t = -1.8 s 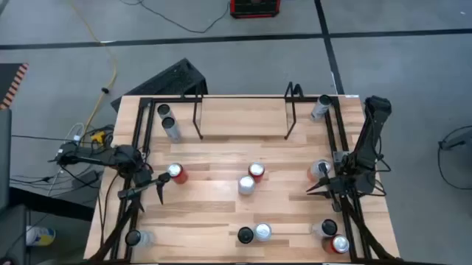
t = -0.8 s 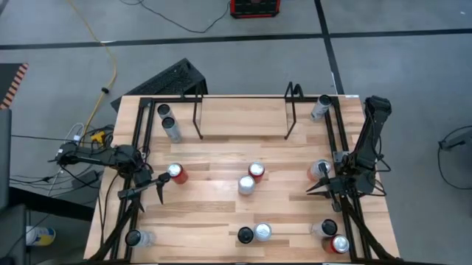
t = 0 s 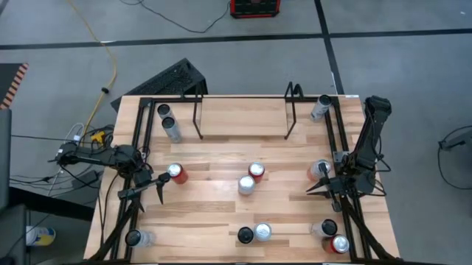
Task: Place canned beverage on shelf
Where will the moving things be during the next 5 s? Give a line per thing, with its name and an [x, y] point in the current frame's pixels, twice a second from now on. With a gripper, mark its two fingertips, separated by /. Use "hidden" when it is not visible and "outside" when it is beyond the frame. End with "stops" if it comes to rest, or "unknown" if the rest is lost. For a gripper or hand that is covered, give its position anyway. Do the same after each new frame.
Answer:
robot's left gripper: [162, 204]/[144, 211] [162, 204]/[144, 211] [164, 201]/[148, 210] [160, 179]/[145, 194] [174, 155]/[166, 171] [178, 139]/[177, 153] [180, 156]/[181, 170] [199, 154]/[198, 170] [199, 155]/[197, 173] [175, 157]/[176, 175] [176, 161]/[176, 178]
robot's right gripper: [307, 194]/[306, 191] [307, 194]/[306, 191] [307, 194]/[306, 191] [307, 182]/[306, 179] [304, 172]/[303, 169] [281, 158]/[281, 155] [263, 162]/[263, 159] [263, 164]/[263, 161] [264, 165]/[264, 161] [263, 168]/[265, 152] [264, 169]/[265, 152]

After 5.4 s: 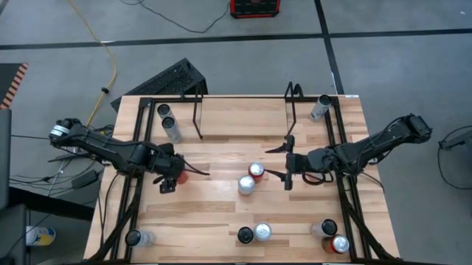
red soda can: [178, 174] [189, 171] [205, 152] [226, 122] [220, 112] stops
robot's left gripper: [178, 162]/[179, 180] [181, 163]/[181, 177] [219, 141]/[216, 156] [226, 109]/[224, 123] [219, 101]/[220, 113] [220, 104]/[220, 116] [220, 104]/[220, 118] [218, 102]/[218, 116] [219, 83]/[222, 99] [206, 88]/[208, 103] [194, 116]/[196, 131]
robot's right gripper: [264, 169]/[265, 152] [264, 170]/[265, 152] [264, 170]/[265, 153] [264, 170]/[265, 152] [264, 170]/[265, 152] [264, 169]/[265, 152] [264, 169]/[265, 152] [264, 169]/[265, 152] [262, 166]/[265, 148] [255, 152]/[258, 136] [232, 144]/[236, 128]

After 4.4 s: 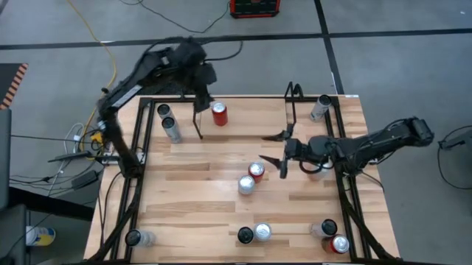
robot's left gripper: [210, 84]/[213, 99] [196, 111]/[198, 127] [194, 121]/[197, 135] [196, 129]/[197, 143] [196, 129]/[198, 143] [196, 129]/[198, 143] [196, 127]/[197, 141] [195, 125]/[197, 139] [193, 117]/[197, 131] [191, 110]/[196, 123] [196, 106]/[202, 118]
robot's right gripper: [258, 155]/[261, 138] [236, 147]/[240, 131] [223, 130]/[227, 117] [229, 119]/[229, 119] [227, 118]/[227, 118] [224, 113]/[224, 113] [222, 116]/[222, 116] [217, 119]/[217, 119] [214, 119]/[214, 118] stops

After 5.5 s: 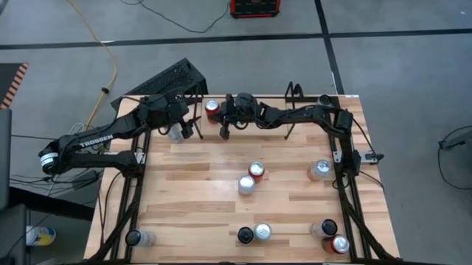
robot's left gripper: [195, 103]/[201, 115] [196, 103]/[201, 116] [196, 103]/[202, 116] [196, 103]/[201, 116] [196, 104]/[201, 116] [196, 104]/[201, 116] [196, 104]/[201, 116] [195, 104]/[201, 117] [195, 104]/[201, 117] [203, 103]/[208, 116] [217, 109]/[218, 114]
robot's right gripper: [209, 116]/[209, 116] [210, 113]/[211, 113] [212, 109]/[212, 109] [207, 116]/[207, 116] [210, 123]/[210, 123] [214, 114]/[214, 114] [215, 108]/[215, 108] [219, 107]/[219, 107] [218, 102]/[219, 101] [227, 102]/[227, 102] [257, 96]/[257, 95]

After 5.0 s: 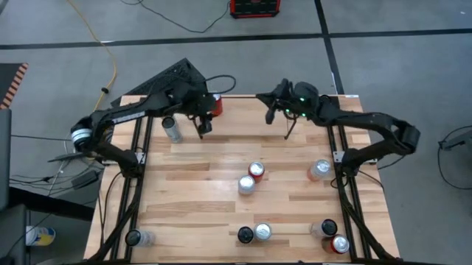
robot's left gripper: [217, 109]/[218, 114] [219, 109]/[219, 109] [216, 103]/[216, 103] [216, 102]/[216, 102] [215, 101]/[215, 101] [217, 102]/[217, 102] [215, 120]/[215, 120] [213, 161]/[213, 161] [228, 181]/[226, 183] [249, 176]/[244, 190] [252, 172]/[246, 190]
robot's right gripper: [257, 96]/[257, 95] [258, 100]/[259, 100] [259, 100]/[259, 99] [258, 101]/[259, 100] [258, 103]/[258, 103] [256, 109]/[256, 109] [252, 134]/[252, 133] [255, 163]/[255, 162] [257, 169]/[257, 168] [262, 179]/[262, 178] [262, 173]/[262, 172]

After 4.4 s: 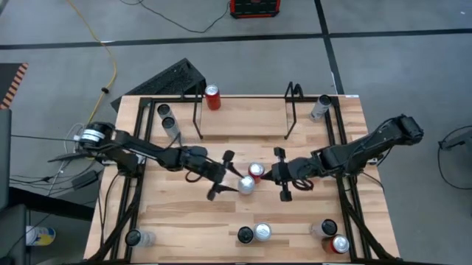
silver and pink can: [246, 185] [246, 185] [246, 185] [245, 182] [243, 174] [242, 145] [241, 118] stops
robot's left gripper: [245, 177]/[241, 189] [251, 172]/[245, 191] [253, 175]/[247, 193] [251, 176]/[246, 191] [249, 168]/[244, 182] [238, 114]/[240, 127] [243, 109]/[245, 121] [243, 108]/[245, 122] [242, 108]/[244, 123] [235, 99]/[238, 116] [207, 111]/[211, 129]
robot's right gripper: [261, 179]/[261, 178] [263, 175]/[263, 174] [261, 169]/[261, 169] [261, 168]/[261, 168] [261, 168]/[261, 168] [260, 165]/[260, 165] [260, 165]/[260, 165] [260, 165]/[260, 164] [260, 165]/[260, 164] [258, 158]/[258, 158] [252, 115]/[253, 114]

